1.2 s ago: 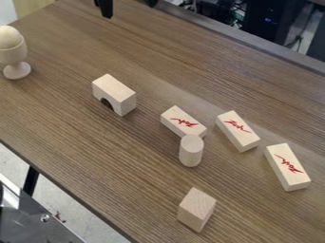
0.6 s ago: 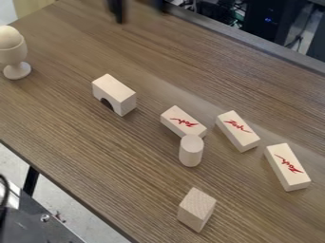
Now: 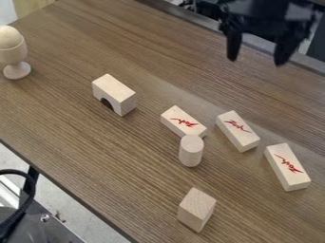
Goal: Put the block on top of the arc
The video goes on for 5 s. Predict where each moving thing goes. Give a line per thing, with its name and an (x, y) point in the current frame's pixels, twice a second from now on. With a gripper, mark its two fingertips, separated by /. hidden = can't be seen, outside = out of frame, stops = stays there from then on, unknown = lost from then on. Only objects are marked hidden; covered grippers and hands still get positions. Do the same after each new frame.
wooden block with red writing: (238, 131) (238, 131) (238, 131) (238, 131) (238, 131) (238, 131) (238, 131) (237, 131) (216, 98) (186, 68) (135, 85)
black robot gripper: (232, 61)/(279, 65) (259, 105)/(303, 113) (248, 131)/(289, 132) (241, 139)/(281, 136) (237, 135)/(276, 130) (232, 133)/(271, 127) (224, 141)/(262, 135) (227, 144)/(257, 136) (206, 112)/(236, 100) (175, 84)/(207, 68) (128, 106)/(155, 88)

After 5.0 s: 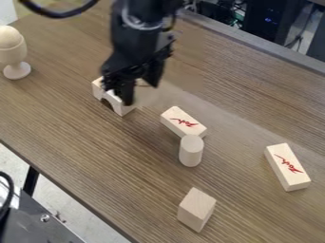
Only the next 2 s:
wooden block with red writing: (135, 85) (119, 81) (117, 80) (115, 79) (113, 79)
black robot gripper: (128, 106)/(155, 88) (110, 97)/(135, 81) (108, 96)/(132, 80) (106, 95)/(130, 80) (105, 95)/(129, 80)

